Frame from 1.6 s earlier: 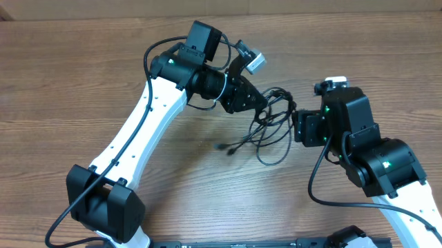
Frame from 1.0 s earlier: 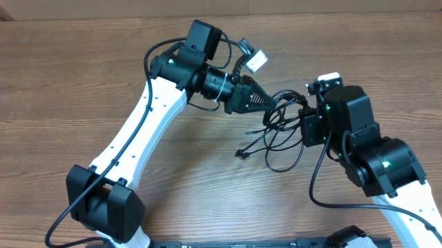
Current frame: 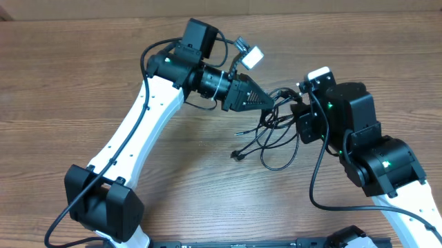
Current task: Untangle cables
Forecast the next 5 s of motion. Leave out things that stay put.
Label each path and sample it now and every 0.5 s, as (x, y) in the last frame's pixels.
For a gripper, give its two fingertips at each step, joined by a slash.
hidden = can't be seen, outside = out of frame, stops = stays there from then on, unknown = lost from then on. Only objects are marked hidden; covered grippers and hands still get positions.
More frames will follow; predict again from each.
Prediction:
tangled black cable bundle: (275, 127) (266, 131) (256, 134) (251, 136) (255, 133) (258, 130) (260, 125) (261, 127) (262, 134) (260, 128) (260, 128)
robot's left gripper: (273, 103)/(273, 103) (266, 97)/(266, 97) (251, 86)/(251, 86) (239, 83)/(248, 92) (249, 85)/(264, 111) (250, 87)/(262, 104) (257, 97)/(258, 98) (261, 98)/(261, 99) (264, 102)/(265, 104) (237, 92)/(257, 105) (215, 86)/(248, 98)
robot's right gripper: (294, 107)/(311, 100) (287, 97)/(296, 92) (283, 110)/(283, 110) (275, 122)/(275, 122) (288, 123)/(288, 123) (284, 125)/(284, 125) (278, 126)/(288, 127) (283, 121)/(300, 120) (289, 118)/(305, 114) (281, 124)/(305, 122) (284, 123)/(307, 124)

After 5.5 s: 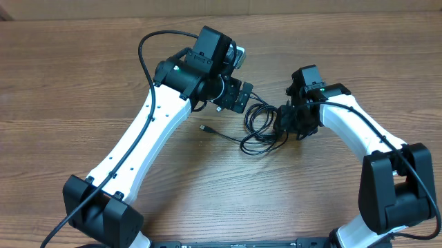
tangled black cable bundle: (260, 128) (260, 128) (260, 128) (260, 127) (265, 127) (271, 126) (272, 127) (279, 114) (289, 95) (286, 96) (284, 99)
robot's left gripper: (215, 86)/(248, 98) (215, 86)/(248, 98) (215, 86)/(248, 98) (215, 86)/(248, 98) (215, 86)/(247, 99) (215, 86)/(248, 99) (215, 85)/(248, 98) (224, 105)/(255, 109) (238, 89)/(268, 98) (255, 73)/(277, 81) (272, 83)/(273, 84)
robot's right gripper: (277, 127)/(291, 129) (284, 130)/(295, 133) (281, 130)/(287, 131) (284, 133)/(284, 133) (288, 133)/(288, 133) (293, 116)/(293, 116) (284, 113)/(284, 113) (295, 87)/(295, 87) (300, 70)/(300, 70) stops

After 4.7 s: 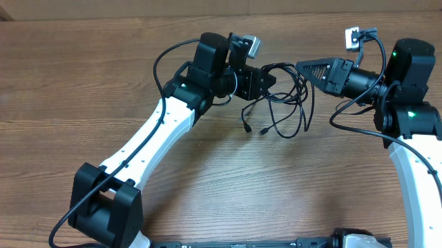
tangled black cable bundle: (284, 96) (285, 101) (274, 103) (264, 114) (273, 124) (280, 123) (276, 116) (269, 108) (265, 105) (263, 108) (261, 111)
robot's left gripper: (264, 77)/(275, 80) (270, 88)/(270, 88) (258, 92)/(258, 92) (247, 99)/(247, 99) (256, 105)/(256, 106) (249, 94)/(262, 114) (244, 83)/(257, 100) (253, 81)/(253, 81) (246, 91)/(246, 91) (241, 94)/(241, 94) (246, 91)/(246, 91)
robot's right gripper: (298, 67)/(298, 67) (305, 74)/(305, 74) (321, 88)/(321, 88) (298, 95)/(318, 95) (273, 129)/(291, 110) (282, 117)/(282, 116) (278, 83)/(278, 83) (272, 87)/(272, 87) (266, 99)/(286, 96) (282, 110)/(293, 107) (285, 110)/(290, 108)

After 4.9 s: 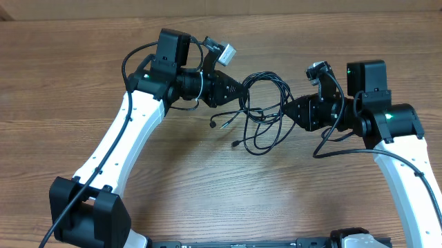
tangled black cable bundle: (262, 112) (259, 109) (260, 120) (263, 127) (262, 127) (262, 125) (259, 117) (263, 114) (268, 118) stops
robot's left gripper: (246, 91)/(246, 91) (243, 89)/(243, 89) (241, 102)/(241, 102) (252, 104)/(253, 105) (252, 105)/(252, 105) (251, 102)/(251, 102) (247, 98)/(247, 98) (244, 90)/(244, 90) (254, 99)/(254, 99) (254, 98)/(254, 98) (242, 87)/(242, 87)
robot's right gripper: (284, 110)/(291, 108) (288, 115)/(288, 115) (277, 110)/(300, 103) (283, 113)/(290, 108) (278, 115)/(294, 105) (287, 109)/(290, 107) (288, 109)/(288, 109) (290, 112)/(292, 111) (285, 109)/(299, 100) (292, 104)/(292, 104) (292, 107)/(292, 107)

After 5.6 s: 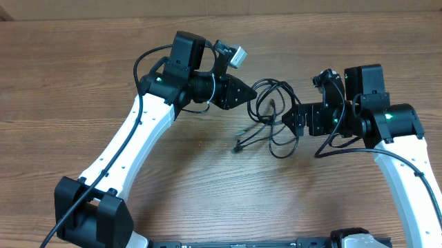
tangled black cable bundle: (271, 115) (284, 123) (281, 123) (277, 109) (272, 102) (270, 99) (259, 87) (254, 80) (263, 85) (269, 92) (243, 79)
robot's left gripper: (255, 94)/(255, 94) (264, 99)/(264, 99) (262, 95)/(267, 102) (250, 90)/(268, 99) (264, 84)/(276, 91) (269, 84)/(269, 84) (251, 70)/(251, 69) (243, 65)/(243, 65) (248, 71)/(248, 71) (257, 78)/(257, 78) (219, 57)/(219, 57)
robot's right gripper: (286, 120)/(317, 116) (282, 120)/(311, 116) (293, 119)/(293, 119) (289, 104)/(289, 104) (281, 101)/(281, 101) (275, 102)/(283, 104) (271, 109)/(296, 114) (273, 113)/(298, 122) (282, 106)/(311, 116) (299, 98)/(330, 113) (311, 106)/(344, 122)

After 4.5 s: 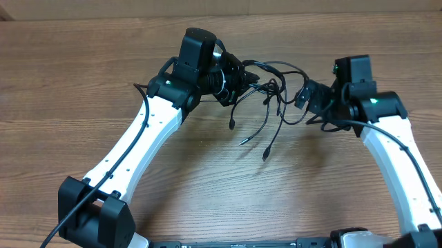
tangled black cable bundle: (269, 92) (243, 79) (228, 73) (240, 77) (272, 86) (283, 87) (276, 86) (266, 82) (249, 74) (237, 84) (241, 105)
robot's left gripper: (257, 78)/(257, 78) (219, 57)/(219, 57) (210, 47)/(210, 47) (221, 58)/(221, 58) (266, 77)/(266, 77) (278, 75)/(279, 75) (260, 67)/(260, 67) (246, 56)/(246, 56) (215, 40)/(215, 40) (215, 49)/(215, 50) (231, 72)/(231, 72)
robot's right gripper: (299, 98)/(330, 113) (311, 106)/(344, 122) (309, 107)/(342, 121) (302, 101)/(336, 111) (301, 115)/(334, 121) (311, 114)/(347, 123) (325, 118)/(363, 130) (334, 117)/(373, 129) (344, 116)/(383, 131) (320, 115)/(357, 121) (297, 113)/(329, 107)

